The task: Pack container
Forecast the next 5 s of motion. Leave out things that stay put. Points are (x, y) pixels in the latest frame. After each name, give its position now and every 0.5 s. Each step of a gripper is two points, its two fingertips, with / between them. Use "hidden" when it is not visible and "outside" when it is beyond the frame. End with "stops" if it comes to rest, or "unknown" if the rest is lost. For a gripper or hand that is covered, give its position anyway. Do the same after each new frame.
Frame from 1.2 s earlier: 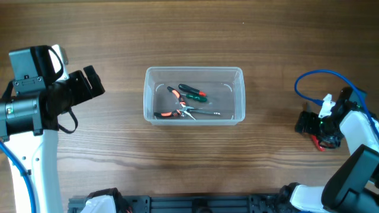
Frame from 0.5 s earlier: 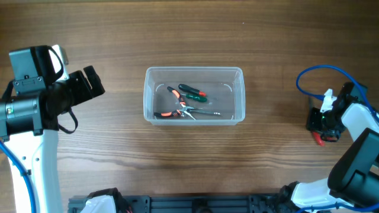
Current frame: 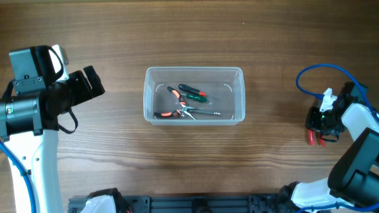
red-handled cutters: (316, 124) (317, 116) (222, 95) (201, 105) (200, 102) stops
robot's left gripper: (65, 92)/(99, 79) (65, 92)/(99, 79) (65, 92)/(99, 79) (65, 92)/(99, 79) (97, 73)/(131, 75) (89, 54)/(125, 56) (72, 107)/(109, 103) (79, 111)/(115, 108) stops
robot's right gripper: (307, 125)/(311, 127) (308, 118)/(311, 120) (220, 91)/(221, 87) (203, 113)/(204, 107) (224, 35)/(254, 20) (285, 20)/(321, 21) (273, 108)/(309, 103) (277, 113)/(314, 110) (280, 115)/(318, 111) (294, 110)/(335, 110) (272, 108)/(304, 108)

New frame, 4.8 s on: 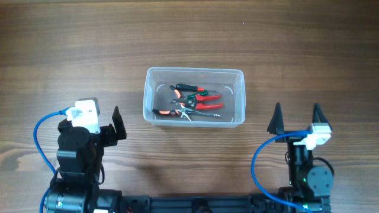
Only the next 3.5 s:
robot's left gripper: (80, 111)/(116, 108) (80, 111)/(116, 108) (80, 112)/(116, 109) (89, 113)/(123, 112) (108, 112)/(138, 115) (112, 111)/(143, 118) stops
robot's right gripper: (277, 104)/(312, 104) (272, 108)/(304, 108) stops

